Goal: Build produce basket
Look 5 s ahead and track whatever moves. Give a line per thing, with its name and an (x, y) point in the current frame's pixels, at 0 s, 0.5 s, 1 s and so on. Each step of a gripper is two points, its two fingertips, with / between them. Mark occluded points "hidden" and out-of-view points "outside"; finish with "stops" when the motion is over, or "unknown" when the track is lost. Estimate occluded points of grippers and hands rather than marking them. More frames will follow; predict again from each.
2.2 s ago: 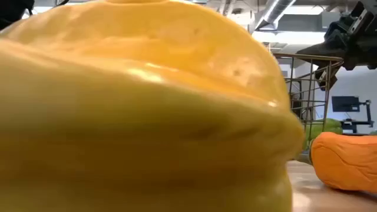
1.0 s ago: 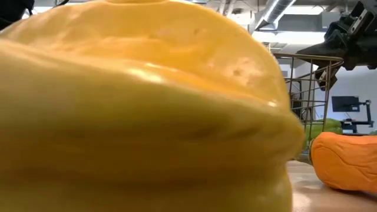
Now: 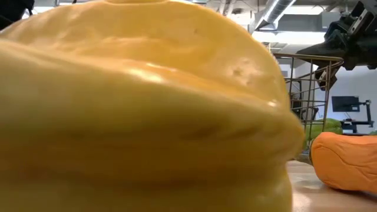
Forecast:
right gripper: (296, 53)/(297, 55) (295, 49)/(296, 51) (297, 38)/(299, 40) (309, 37)/(312, 43) (309, 57)/(315, 64) (305, 85)/(315, 89) (303, 108)/(316, 109) (296, 120)/(311, 121) (297, 124)/(313, 125) (297, 129)/(316, 130) (298, 135)/(318, 137)

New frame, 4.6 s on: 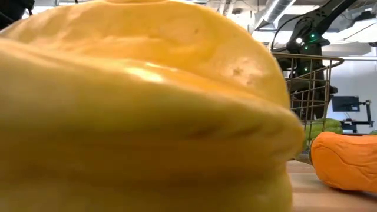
green chayote: (322, 132) (323, 131) (319, 131) (316, 131) (316, 131) (317, 130) (314, 129) (312, 128) (283, 94) hidden hidden
right gripper: (297, 130)/(316, 131) (298, 135)/(318, 137) (295, 134)/(312, 135) (292, 131)/(308, 132) (293, 131)/(309, 132) (307, 133)/(322, 133) (312, 134)/(323, 133) (310, 134)/(320, 132) (285, 100)/(296, 100) (274, 105)/(285, 105) (262, 110)/(274, 110)

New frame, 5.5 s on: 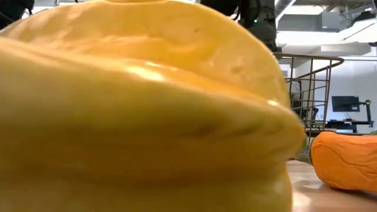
right gripper: (250, 115)/(262, 115) (244, 105)/(265, 106) (248, 63)/(266, 68) (274, 22)/(286, 31) (305, 25)/(318, 32) (278, 41)/(290, 47) outside outside outside outside outside

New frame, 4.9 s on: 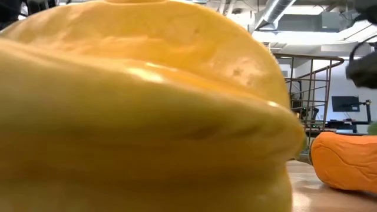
bumpy green gourd: (375, 131) hidden hidden hidden hidden hidden hidden hidden hidden hidden (247, 2)

